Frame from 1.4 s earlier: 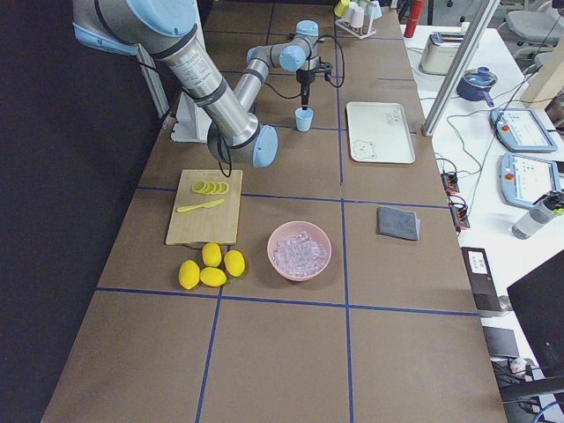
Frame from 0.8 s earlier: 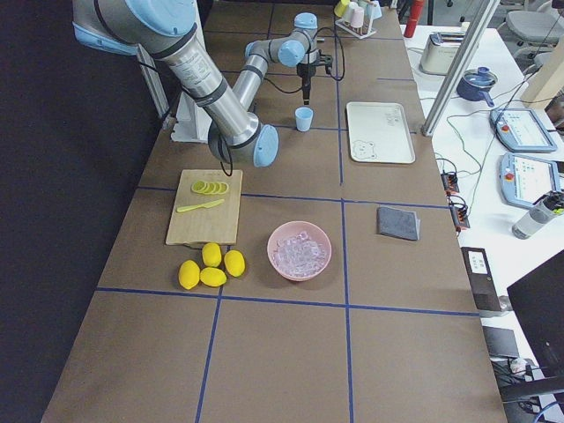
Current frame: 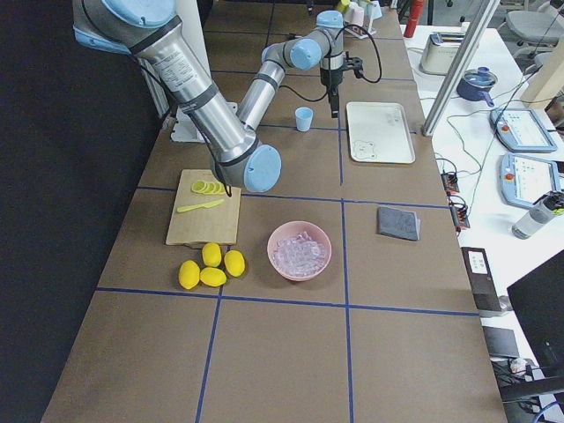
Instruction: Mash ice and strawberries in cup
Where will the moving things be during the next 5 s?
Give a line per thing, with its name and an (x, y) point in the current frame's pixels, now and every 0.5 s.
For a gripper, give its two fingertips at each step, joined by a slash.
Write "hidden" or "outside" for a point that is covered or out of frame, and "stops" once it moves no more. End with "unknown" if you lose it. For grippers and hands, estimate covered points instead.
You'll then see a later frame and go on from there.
robot's left gripper: (313, 8)/(312, 14) (307, 30)/(307, 37) (306, 43)/(307, 50) (305, 47)/(305, 55) (304, 50)/(304, 58) (303, 52)/(303, 60) (303, 53)/(303, 60) (303, 55)/(303, 60) (303, 56)/(303, 59) (299, 55)/(299, 58) (303, 52)/(304, 55)
robot's right gripper: (331, 103)/(334, 117) (336, 121)/(342, 136) (339, 127)/(345, 144) (337, 129)/(342, 146) (337, 129)/(342, 146) (337, 129)/(342, 146) (337, 128)/(342, 146) (338, 128)/(342, 145) (338, 128)/(343, 146) (340, 128)/(344, 146) (347, 141)/(353, 160)

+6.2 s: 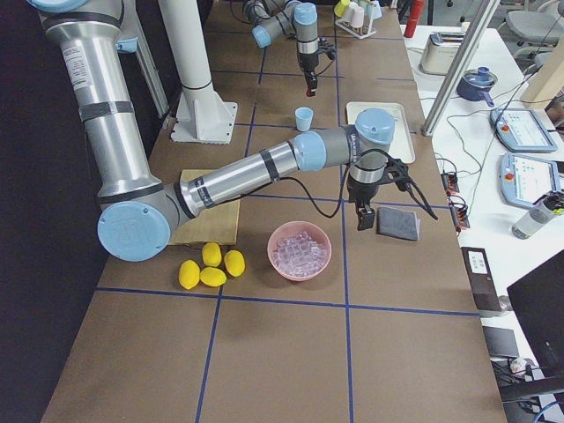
robot's left gripper: (311, 92)/(313, 96) (306, 105)/(307, 109) (305, 107)/(306, 111) (305, 101)/(308, 111) (315, 85)/(318, 95) (324, 65)/(326, 75) (332, 40)/(332, 49) (331, 18)/(328, 26) (324, 16)/(320, 24) (321, 23)/(320, 30) (318, 30)/(317, 38)
robot's right gripper: (352, 203)/(361, 228) (352, 206)/(360, 231) (351, 207)/(359, 233) (351, 208)/(359, 233) (348, 231)/(358, 259) (321, 265)/(329, 296) (319, 267)/(324, 298) stops

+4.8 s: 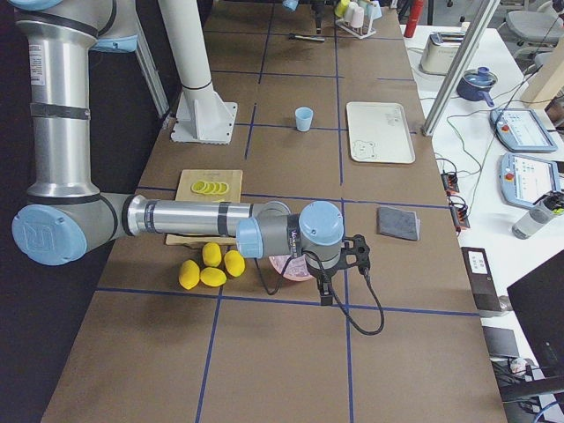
metal muddler with black tip: (307, 38) (307, 38) (307, 38) (307, 38) (307, 38) (308, 37) (310, 36) (320, 27) (331, 22) (338, 25) (332, 32)
robot's left gripper: (319, 27)/(319, 34) (317, 33)/(316, 40) (315, 33)/(314, 41) (314, 34)/(313, 42) (314, 35)/(313, 43) (314, 38)/(313, 43) (316, 38)/(316, 41) (327, 28)/(326, 30) (342, 20)/(339, 22) (353, 19)/(350, 21) (355, 7)/(351, 9)
robot's right gripper: (321, 266)/(325, 298) (320, 267)/(324, 298) (320, 266)/(325, 298) (320, 266)/(325, 298) (320, 266)/(325, 297) (320, 266)/(325, 298) (320, 266)/(325, 298) (322, 263)/(326, 295) (324, 257)/(329, 288) stops

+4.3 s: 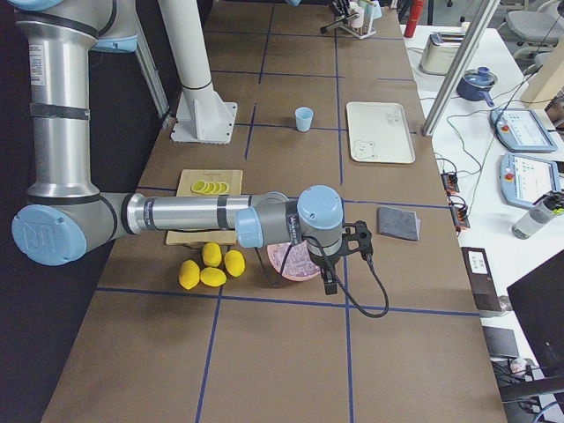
metal muddler with black tip: (339, 23) (334, 30) (328, 37) (322, 49) (317, 68) (313, 80) (310, 87) (309, 93) (310, 96) stops
robot's left gripper: (350, 21)/(347, 24) (357, 7)/(353, 9) (344, 21)/(339, 22) (330, 45)/(325, 46) (323, 63)/(318, 65) (318, 75)/(314, 77) (316, 83)/(311, 85) (316, 85)/(311, 87) (317, 88)/(312, 90) stops

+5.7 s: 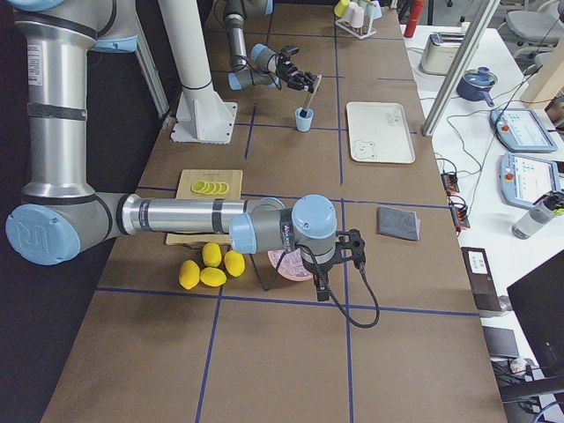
metal muddler with black tip: (311, 98) (318, 86) (328, 73) (334, 63) (338, 53) (328, 41) (319, 30) (313, 31) (310, 31) stops
robot's left gripper: (318, 89)/(314, 91) (322, 76)/(318, 78) (336, 64)/(332, 65) (343, 61)/(341, 61) (347, 50)/(347, 49) (338, 32)/(338, 31) (327, 32)/(328, 32) (320, 34)/(320, 35) (317, 32)/(317, 34) (316, 33)/(316, 36) (315, 35)/(315, 38)
robot's right gripper: (318, 262)/(322, 293) (317, 262)/(321, 293) (321, 260)/(326, 291) (324, 257)/(329, 288) (326, 255)/(332, 286) stops

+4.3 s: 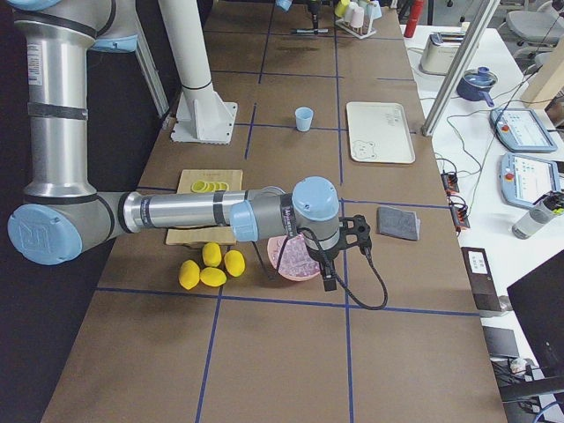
robot's left gripper: (317, 32)/(317, 34) (315, 35)/(315, 38) (314, 35)/(314, 37) (314, 34)/(313, 37) (313, 33)/(313, 37) (314, 28)/(312, 37) (317, 12)/(314, 22) outside outside stops
robot's right gripper: (324, 253)/(330, 284) (326, 252)/(332, 283) (327, 251)/(333, 283) (327, 250)/(333, 282) (326, 251)/(333, 282) (324, 253)/(330, 284) (323, 252)/(329, 284) (323, 253)/(328, 284) (321, 255)/(326, 287) (316, 262)/(320, 294) (314, 265)/(317, 297)

